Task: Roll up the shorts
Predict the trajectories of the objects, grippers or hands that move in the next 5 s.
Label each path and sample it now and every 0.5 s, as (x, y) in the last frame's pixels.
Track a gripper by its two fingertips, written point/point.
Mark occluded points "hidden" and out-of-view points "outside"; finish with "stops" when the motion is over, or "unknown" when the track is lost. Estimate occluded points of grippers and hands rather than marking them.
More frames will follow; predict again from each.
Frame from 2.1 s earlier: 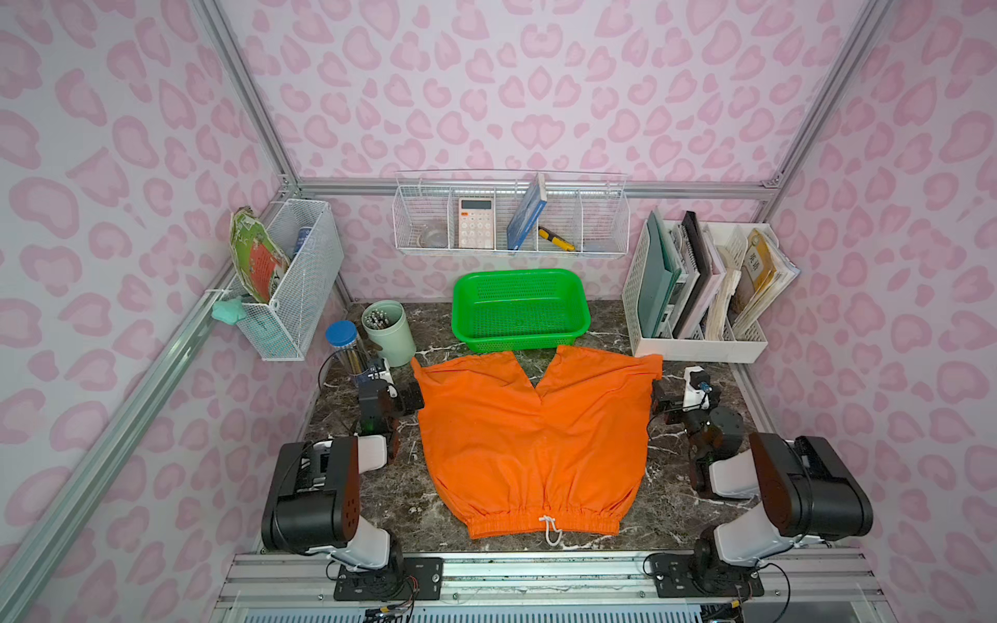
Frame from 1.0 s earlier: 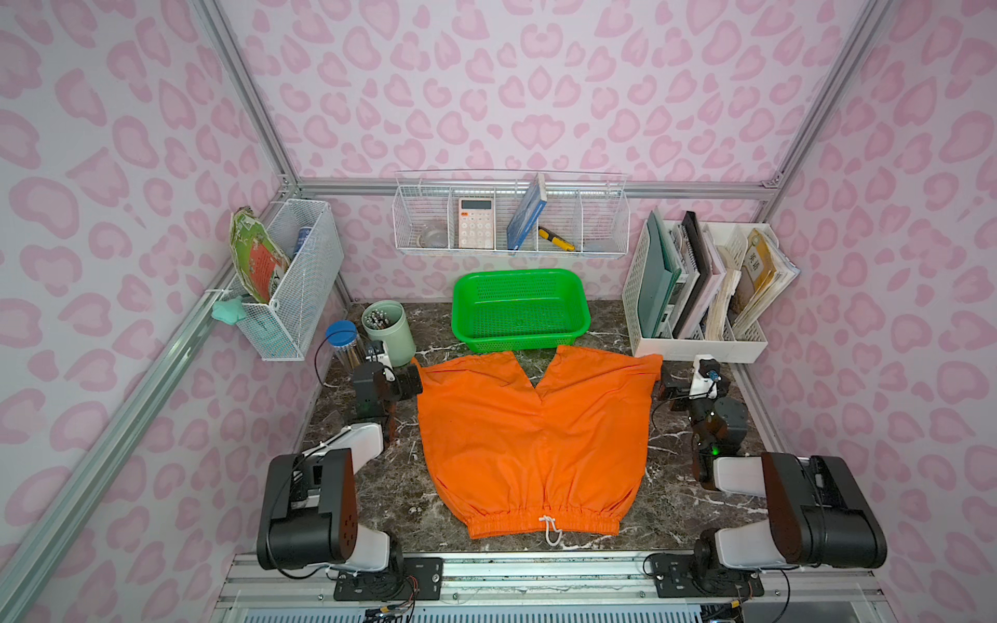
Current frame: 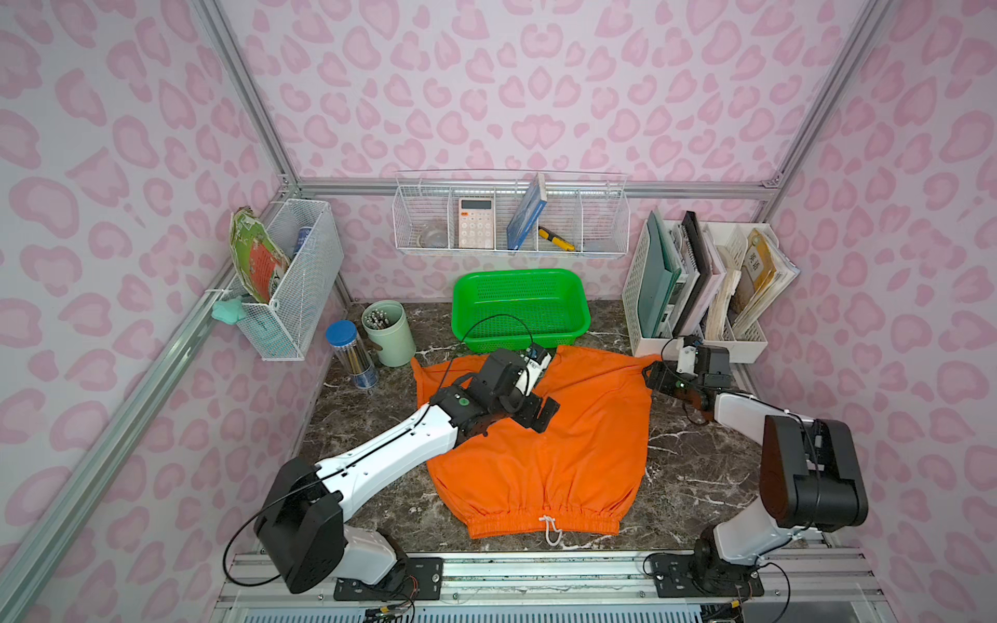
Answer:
orange shorts: (537, 439) (537, 439) (537, 439) (537, 439) (539, 438) (532, 434) (508, 431) (503, 436) (519, 438) (581, 444) (563, 439)
robot's left gripper: (525, 385)/(558, 407) (596, 433)/(626, 463) (611, 476)/(636, 515) (617, 491)/(630, 513) (619, 496)/(621, 498) (624, 462)/(625, 464) (561, 459)/(563, 461) (513, 464)/(515, 465) (531, 469)/(533, 470) (578, 463)/(580, 465) (543, 450)/(545, 452)
robot's right gripper: (644, 370)/(670, 379) (638, 380)/(663, 390) (637, 381)/(662, 392) (636, 377)/(658, 387) (646, 386)/(647, 386) (625, 359)/(627, 359) (521, 346)/(522, 345) (489, 374)/(490, 374) (523, 394)/(524, 394) (599, 387)/(600, 387) (551, 336)/(552, 336)

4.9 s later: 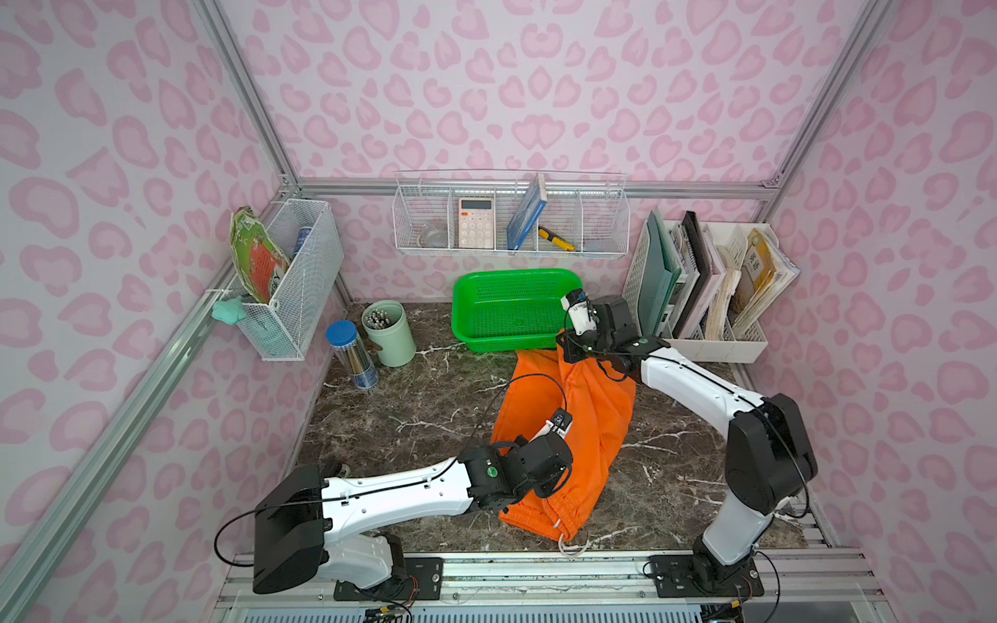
orange shorts: (564, 439) (559, 439) (561, 439) (558, 437) (556, 435) (556, 436) (574, 419) stops
robot's left gripper: (549, 451)/(550, 452) (509, 442)/(511, 443) (469, 435)/(508, 443) (492, 406)/(521, 413) (528, 420)/(529, 421) (526, 435)/(528, 436) (538, 419)/(539, 419) (547, 390)/(548, 390) (561, 445)/(563, 445) (552, 463)/(554, 464) (548, 468)/(549, 468)
robot's right gripper: (557, 338)/(558, 337) (527, 351)/(528, 351) (516, 356)/(541, 349) (569, 391)/(600, 386) (588, 452)/(621, 455) (594, 440)/(600, 443) (615, 405)/(616, 406) (607, 394)/(631, 403) (603, 452)/(631, 464) (593, 467)/(616, 479) (583, 467)/(599, 478)

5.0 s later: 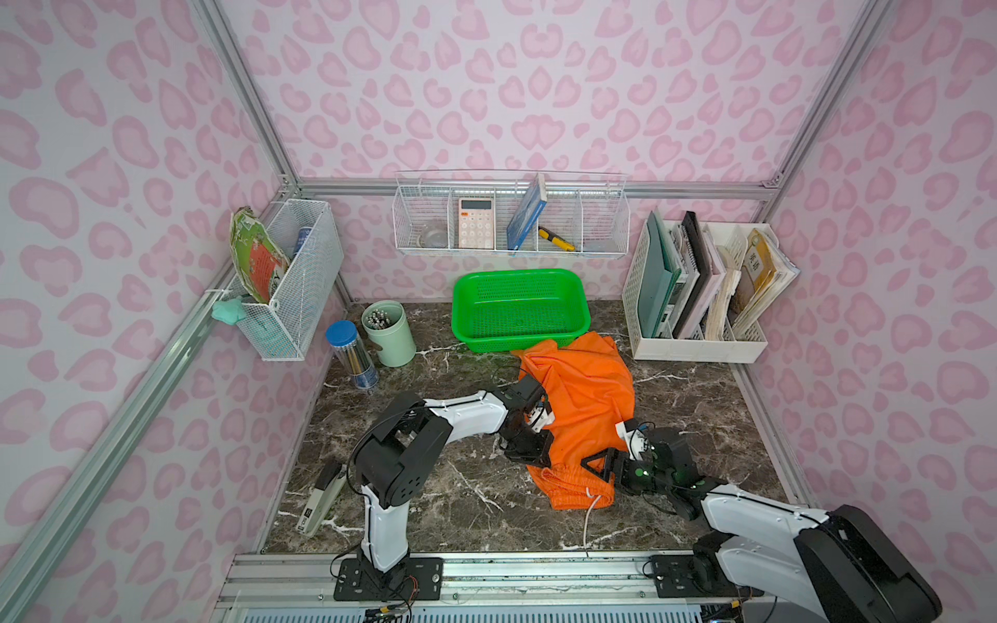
orange shorts: (580, 416) (576, 414) (573, 400) (572, 391) (572, 390) (572, 389) (575, 388) (575, 388) (575, 388) (575, 392) (575, 400)
robot's left gripper: (548, 468)/(549, 468) (546, 459)/(547, 459) (546, 431)/(563, 443) (553, 427)/(579, 465) (577, 412)/(602, 450) (579, 413)/(602, 449) (560, 409)/(584, 442) (559, 415)/(571, 431) (555, 431)/(558, 435) (552, 423)/(554, 427) (554, 445)/(556, 449)
robot's right gripper: (583, 467)/(599, 478) (585, 463)/(587, 464) (579, 431)/(580, 432) (576, 420)/(577, 422) (579, 420)/(580, 421) (582, 418)/(583, 420) (588, 414)/(589, 416) (590, 418)/(590, 419) (587, 416)/(595, 431) (598, 413)/(618, 425) (608, 426)/(636, 422)

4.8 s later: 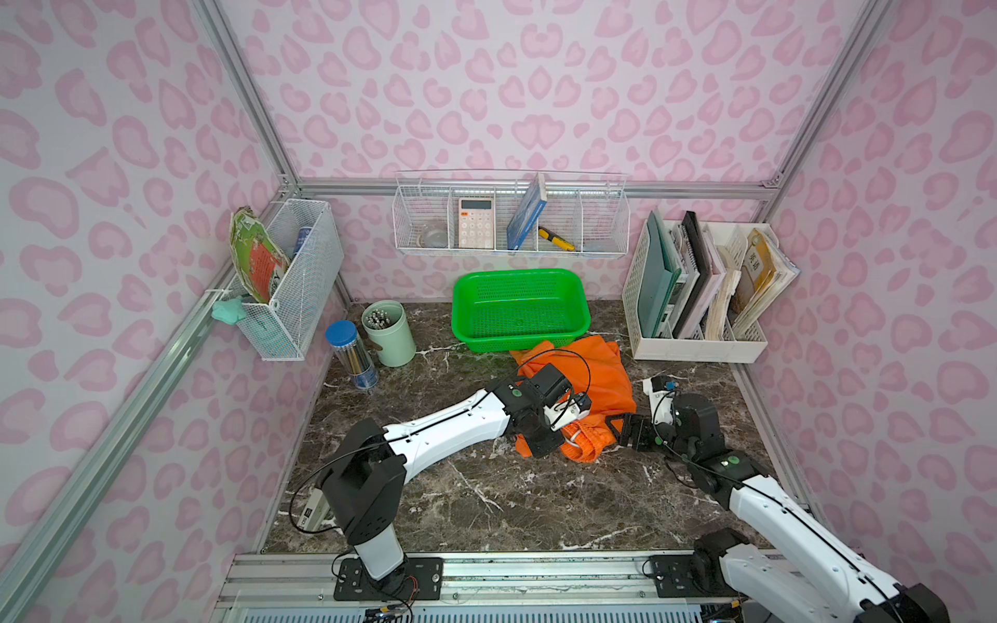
robot's left gripper: (551, 438)/(553, 442) (555, 447)/(557, 451) (551, 443)/(553, 445) (549, 437)/(551, 438) (551, 440)/(553, 441) (553, 443)/(555, 444) (549, 446)/(554, 449) (531, 425)/(552, 436) (498, 392)/(524, 412) (532, 407)/(547, 447) (565, 406)/(573, 446)
robot's right gripper: (606, 419)/(633, 421) (610, 426)/(641, 417) (602, 421)/(633, 402) (585, 448)/(603, 408) (583, 467)/(584, 426) (585, 459)/(583, 420) (576, 453)/(574, 430) (583, 449)/(584, 446) (589, 445)/(589, 442) stops

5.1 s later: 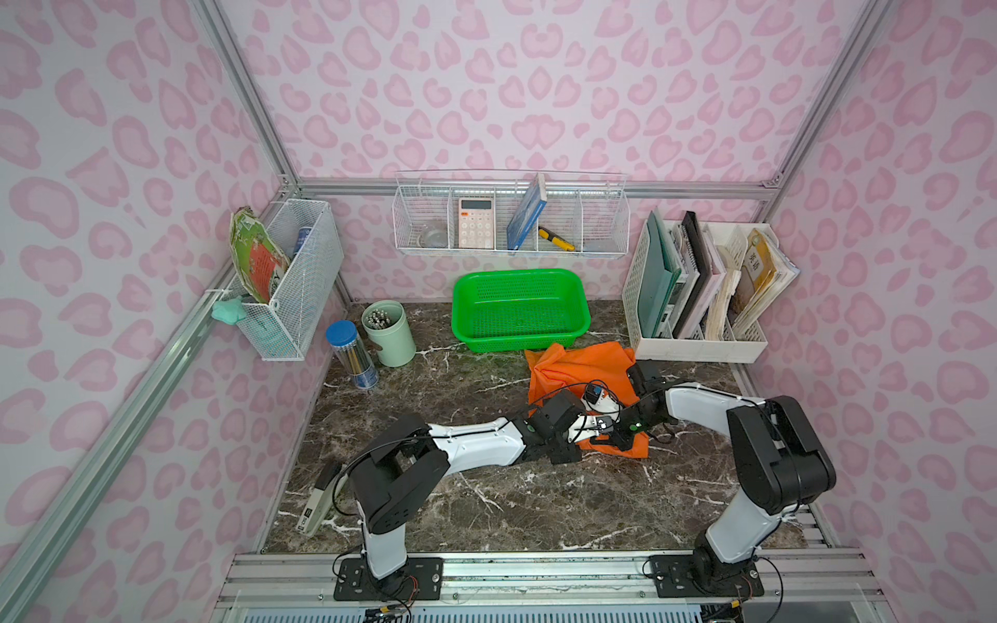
orange shorts: (586, 399) (586, 399) (583, 398) (571, 399) (562, 403) stops
robot's left gripper: (569, 405)/(576, 445) (568, 426)/(571, 438) (566, 431)/(568, 437) (545, 430)/(548, 435) (540, 437)/(542, 441) (541, 437)/(544, 441) (539, 440)/(542, 443) (535, 438)/(546, 447) (517, 411)/(535, 432) (524, 409)/(540, 443) (544, 411)/(553, 452)
robot's right gripper: (591, 441)/(592, 439) (590, 443)/(593, 435) (594, 432)/(610, 406) (597, 424)/(617, 391) (583, 441)/(596, 401) (572, 461)/(577, 420) (572, 458)/(574, 422) (576, 437)/(576, 434) stops

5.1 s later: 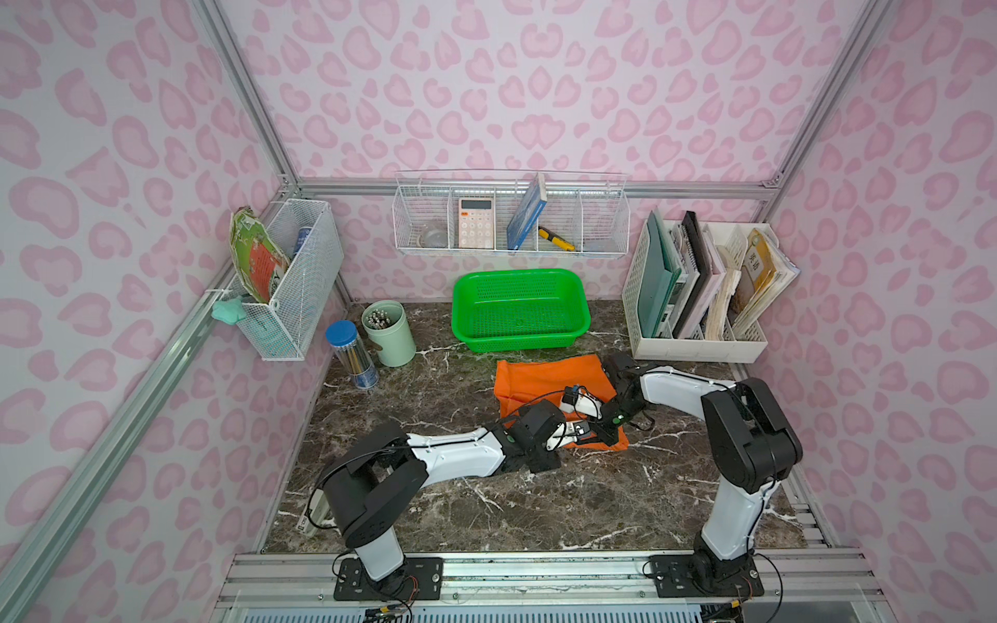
orange shorts: (558, 402) (558, 403) (552, 402) (544, 408) (541, 414) (538, 417) (535, 417) (543, 421) (558, 431) stops
robot's left gripper: (544, 412)/(553, 451) (544, 421)/(549, 436) (541, 426)/(544, 434) (537, 429)/(540, 437) (538, 442)/(541, 448) (534, 446)/(538, 451) (534, 447)/(539, 453) (527, 425)/(543, 445) (501, 387)/(528, 415) (488, 370)/(517, 403) (518, 395)/(537, 435)
robot's right gripper: (576, 443)/(577, 441) (575, 445)/(575, 442) (580, 437)/(586, 414) (590, 422)/(605, 385) (575, 453)/(581, 411) (575, 462)/(576, 422) (571, 441)/(571, 423) (581, 433)/(581, 430) (587, 448)/(587, 445) (582, 451)/(583, 448) (575, 448)/(576, 446)

